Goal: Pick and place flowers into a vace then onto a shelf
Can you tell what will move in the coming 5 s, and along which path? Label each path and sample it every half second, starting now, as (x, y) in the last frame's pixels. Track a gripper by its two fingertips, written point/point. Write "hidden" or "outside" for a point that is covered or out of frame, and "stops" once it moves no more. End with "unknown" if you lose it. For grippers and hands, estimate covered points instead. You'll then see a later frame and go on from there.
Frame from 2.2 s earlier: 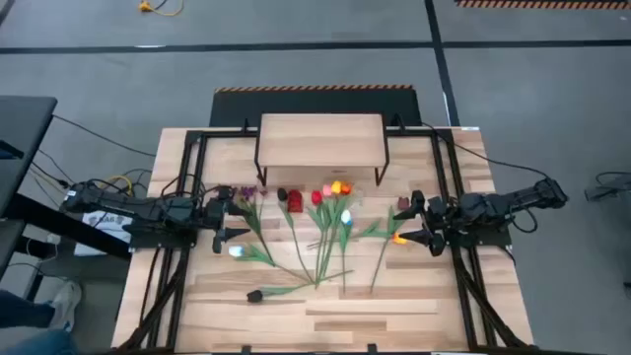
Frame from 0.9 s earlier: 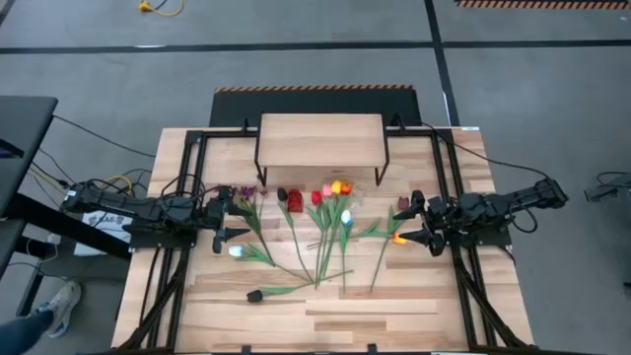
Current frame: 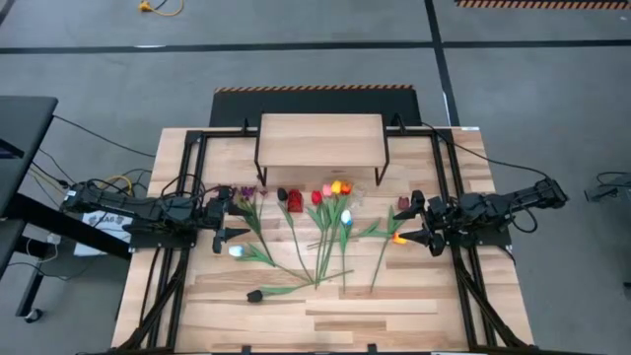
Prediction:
robot's left gripper: (252, 215)/(251, 230) (252, 215)/(251, 230) (252, 215)/(251, 230) (252, 215)/(251, 230) (252, 215)/(251, 230) (250, 233)/(244, 247) (250, 225)/(245, 241) (249, 217)/(246, 234) (249, 216)/(245, 233) (248, 223)/(242, 239) (250, 215)/(246, 230)
robot's right gripper: (398, 236)/(392, 219) (398, 236)/(392, 219) (398, 236)/(392, 219) (398, 235)/(392, 219) (398, 236)/(392, 219) (407, 220)/(400, 204) (416, 202)/(412, 184) (409, 211)/(404, 193) (361, 241)/(360, 221) (317, 266)/(317, 245) (295, 291)/(292, 272)

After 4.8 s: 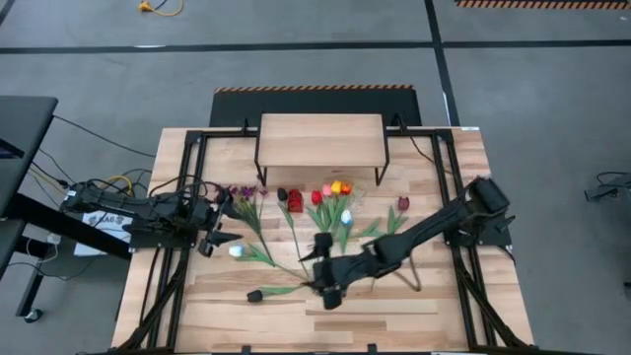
black tulip: (288, 289) (288, 289) (288, 289) (288, 289) (288, 289) (287, 290) (285, 291) (276, 296) (278, 291) (310, 250) (354, 190)
robot's left gripper: (249, 219)/(244, 235) (250, 215)/(246, 230) (250, 226)/(244, 241) (250, 233)/(244, 247) (247, 241)/(240, 255) (249, 236)/(243, 250) stops
robot's right gripper: (300, 283)/(298, 262) (292, 303)/(286, 284) (282, 294)/(279, 275) (282, 300)/(278, 281) (281, 302)/(279, 283) (280, 293)/(279, 285) (281, 295)/(281, 295) (268, 303)/(268, 302) (270, 294)/(270, 294) (331, 241)/(331, 241) (365, 179)/(365, 179)

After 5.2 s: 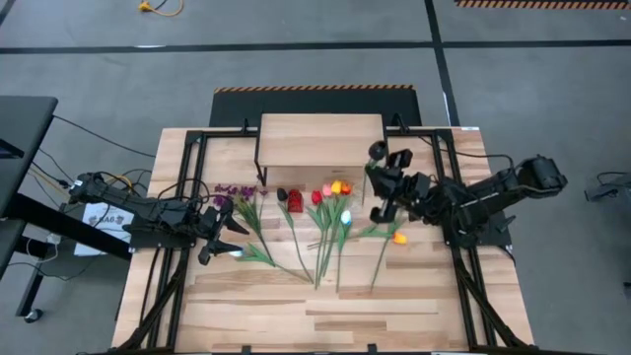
black tulip: (372, 166) (369, 154) (373, 156) (383, 141) (392, 126) (400, 120) (397, 142) (381, 148) (374, 151) (367, 154) (360, 156)
robot's left gripper: (249, 234)/(243, 249) (250, 226)/(247, 241) (250, 215)/(248, 231) (250, 215)/(248, 231) (248, 209)/(246, 225) (245, 206)/(244, 223) (244, 199)/(245, 215) stops
robot's right gripper: (365, 166)/(365, 166) (363, 150)/(363, 150) (369, 153)/(369, 153) (375, 148)/(375, 148) (412, 124)/(412, 124) (392, 124)/(392, 124) (390, 146)/(390, 146) (378, 145)/(378, 145) (372, 153)/(372, 153) (362, 152)/(362, 152) (355, 156)/(356, 155)

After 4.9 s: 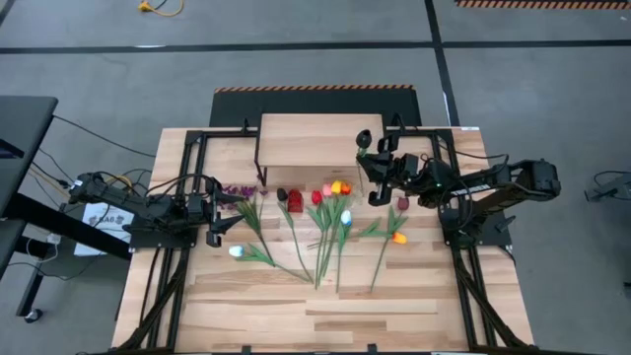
black tulip: (361, 156) (359, 159) (357, 168) (354, 172) (355, 176) (351, 171) (347, 167) stops
robot's right gripper: (356, 156)/(356, 154) (354, 157)/(355, 155) (350, 160)/(351, 157) (348, 163)/(349, 160) (353, 175)/(354, 170) (364, 181)/(366, 172) (377, 221)/(376, 212) (388, 226)/(388, 218) (387, 216)/(391, 213) (395, 223)/(400, 221) (396, 220)/(402, 220)

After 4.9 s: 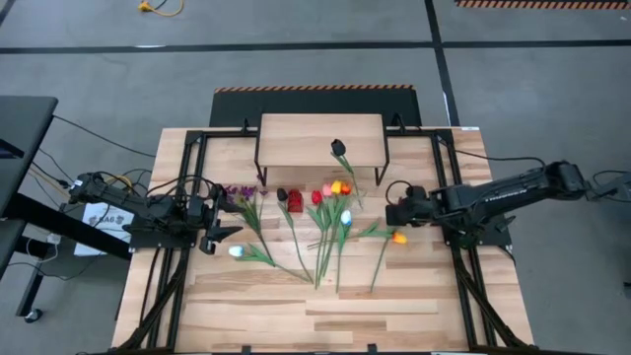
burgundy tulip: (389, 234) (389, 234) (388, 233) (397, 234) (402, 233) (405, 227) (409, 214) (398, 205) (383, 200) (354, 211) (317, 230)
blue and white tulip: (341, 242) (341, 242) (341, 242) (347, 245) (355, 249) (355, 249) (357, 248) (356, 258) (355, 264) stops
orange and yellow tulip: (370, 235) (370, 235) (370, 234) (376, 235) (382, 234) (383, 231) (385, 227) (386, 249) (386, 262) stops
robot's left gripper: (246, 211)/(243, 227) (247, 212)/(244, 228) (247, 212)/(245, 228) (247, 212)/(245, 228) (247, 212)/(245, 228) (247, 212)/(245, 228) (247, 213)/(245, 229) (247, 213)/(245, 229) (245, 216)/(240, 231) (246, 222)/(238, 240) (278, 231)/(271, 252)
robot's right gripper: (395, 219)/(401, 220) (396, 219)/(402, 220) (393, 213)/(399, 213) (401, 213)/(402, 213) (401, 214)/(401, 214) (405, 202)/(405, 202) (408, 190)/(408, 190) (396, 190)/(396, 190) (383, 186)/(383, 186) (353, 198)/(353, 198) (309, 215)/(309, 215)

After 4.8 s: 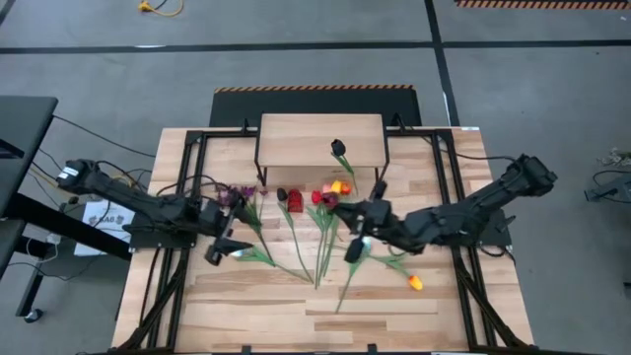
burgundy tulip: (331, 222) (297, 242) (294, 245) stops
robot's left gripper: (264, 226)/(256, 246) (292, 236)/(285, 257) (293, 237)/(286, 259) (295, 231)/(289, 253) (304, 235)/(298, 256) (303, 232)/(297, 254) (304, 227)/(300, 249) (304, 225)/(300, 247) (303, 232)/(301, 244) (301, 241)/(301, 242) (300, 244)/(299, 245)
robot's right gripper: (327, 206)/(327, 206) (293, 226)/(293, 226) (287, 234)/(287, 234) (287, 234)/(287, 234) (287, 232)/(287, 232) (287, 233)/(287, 233) (287, 233)/(287, 233) (287, 233)/(287, 233) (287, 233)/(287, 233) (286, 239)/(287, 235) (293, 250)/(295, 238)

